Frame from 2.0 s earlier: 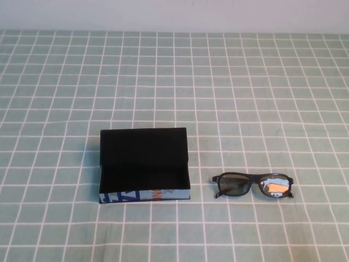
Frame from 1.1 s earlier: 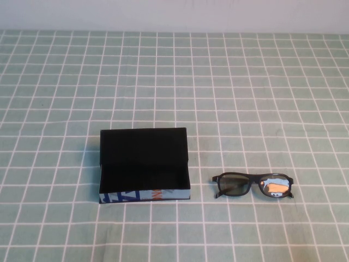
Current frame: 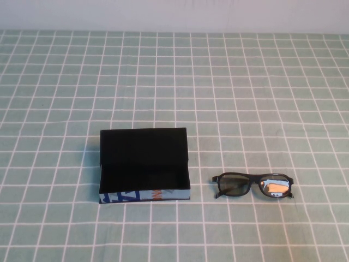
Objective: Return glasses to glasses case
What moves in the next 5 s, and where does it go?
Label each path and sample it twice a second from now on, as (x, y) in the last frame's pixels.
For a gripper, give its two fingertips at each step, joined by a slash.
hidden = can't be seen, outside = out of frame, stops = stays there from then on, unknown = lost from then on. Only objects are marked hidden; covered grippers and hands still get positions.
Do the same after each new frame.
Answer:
black sunglasses: (253, 185) (253, 185) (253, 185) (253, 185) (253, 185) (255, 186) (257, 188) (230, 144) (203, 146) (177, 162) (151, 179)
robot's right gripper: outside outside outside (337, 142)/(337, 142) (267, 165)/(267, 165) (252, 182)/(258, 167) (250, 190)/(253, 183) (232, 142)/(232, 141) (150, 144)/(151, 142) (142, 172)/(142, 170) (140, 168)/(141, 159)

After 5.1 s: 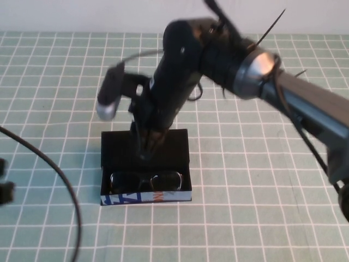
black sunglasses: (146, 182) (147, 186) (146, 186) (145, 188) (145, 189) (144, 189) (143, 189) (143, 189) (143, 189) (143, 189) (143, 192)
robot's left gripper: outside (98, 205)/(98, 205) (132, 219)/(132, 219) (132, 215)/(132, 215) (131, 213)/(131, 213) stops
robot's right gripper: (136, 150)/(137, 146) (152, 97)/(152, 97) (159, 114)/(159, 114) (159, 135)/(159, 135) (140, 130)/(140, 130) (138, 121)/(138, 121) (169, 139)/(169, 139) (157, 119)/(157, 119) (167, 129)/(167, 129) (159, 134)/(159, 134) (150, 144)/(150, 144)

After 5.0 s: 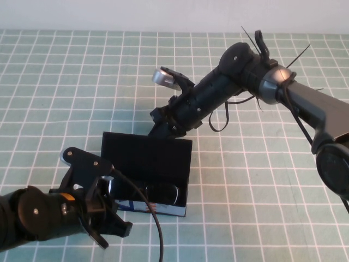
black glasses case: (145, 174) (145, 174) (145, 174) (145, 174) (145, 174) (146, 175) (144, 178) (140, 193) stops
robot's left gripper: (131, 210)/(131, 210) (131, 209)/(131, 209) (131, 209)/(131, 209) (131, 209)/(131, 209) (131, 209)/(131, 209) (131, 209)/(131, 209) (129, 214)/(129, 214) (131, 213)/(131, 213) (113, 221)/(113, 221) outside outside
robot's right gripper: (150, 144)/(150, 144) (148, 120)/(148, 120) (172, 133)/(172, 133) (159, 134)/(159, 134) (163, 135)/(163, 135) (161, 145)/(161, 145) (157, 151)/(157, 151) (143, 177)/(143, 177) (155, 173)/(155, 173) (274, 36)/(274, 36) outside

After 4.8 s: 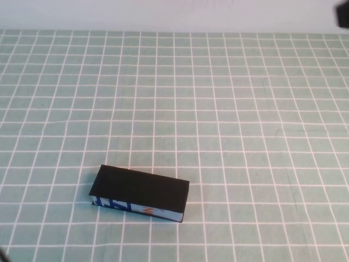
robot's left gripper: outside outside outside (1, 193)/(1, 193) outside outside outside stops

